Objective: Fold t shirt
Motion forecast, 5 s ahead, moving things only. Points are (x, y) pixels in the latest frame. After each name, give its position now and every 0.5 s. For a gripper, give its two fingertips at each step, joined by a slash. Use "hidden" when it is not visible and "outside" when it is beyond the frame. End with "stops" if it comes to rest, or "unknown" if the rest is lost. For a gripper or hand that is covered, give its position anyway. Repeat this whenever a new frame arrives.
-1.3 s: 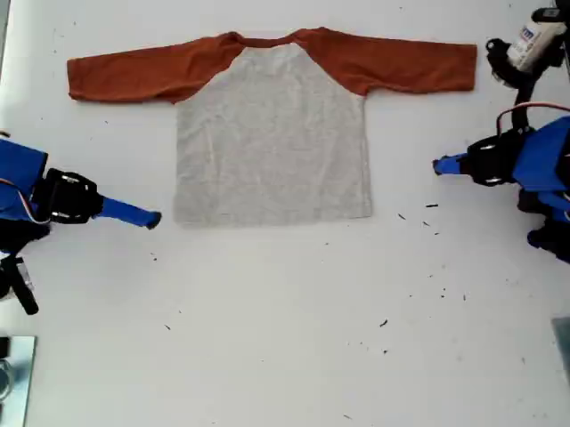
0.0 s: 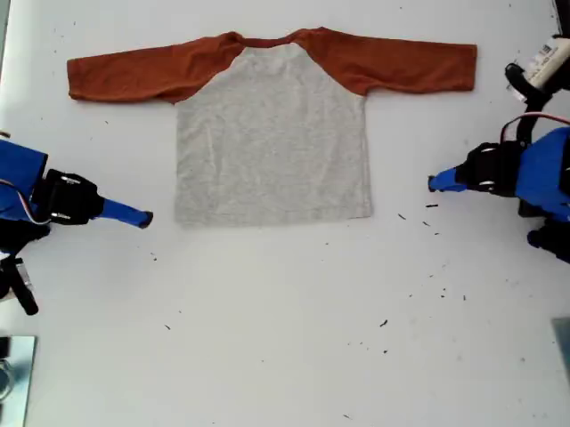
grey t-shirt with rust sleeves: (273, 118) (273, 118) (277, 116) (283, 114) (289, 112) (281, 115) (272, 120) stops
robot's left gripper: (146, 225)/(146, 225) (146, 224)/(146, 224) (146, 224)/(146, 224) (146, 223)/(146, 223) (147, 221)/(147, 221) (147, 221)/(147, 221) (147, 221)/(147, 221) (147, 221)/(147, 221) (127, 168)/(128, 168) (78, 48)/(98, 23) (100, 95)/(121, 75)
robot's right gripper: (442, 187)/(437, 186) (484, 76)/(479, 76) (524, 3)/(473, 5) (488, 54)/(470, 56) (466, 25)/(461, 26) (301, 140)/(286, 146) (429, 117)/(424, 118) (449, 176)/(445, 176) stops

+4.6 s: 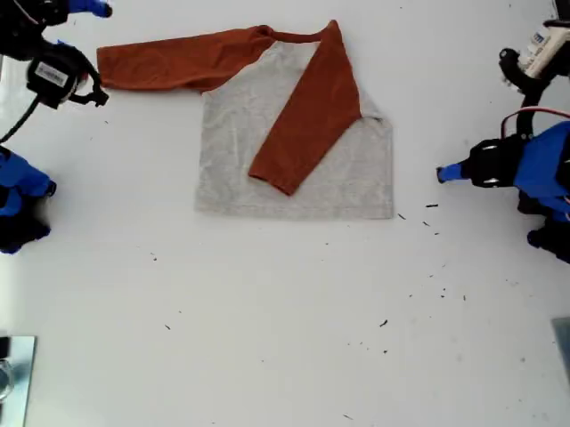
grey t-shirt with rust sleeves: (272, 120) (272, 120) (271, 123) (289, 134) (295, 138) (295, 138) (295, 138) (295, 138) (297, 137) (302, 166) (282, 197)
robot's left gripper: (84, 53)/(105, 28) (102, 100)/(118, 86) (106, 60)/(106, 60) (247, 92)/(251, 91) (185, 84)/(189, 82) (150, 176)/(150, 176) (158, 165)/(159, 165) (192, 189)/(217, 190) (200, 201)/(212, 202) (214, 222)/(214, 222) (195, 286)/(195, 286)
robot's right gripper: (449, 175)/(446, 175) (448, 177)/(445, 177) (447, 180)/(444, 180) (447, 180)/(444, 180) (447, 179)/(444, 179) (447, 179)/(444, 179) (443, 163)/(436, 163) (405, 171)/(368, 178) (395, 190)/(383, 192) (396, 205)/(392, 206) (382, 233)/(379, 234)

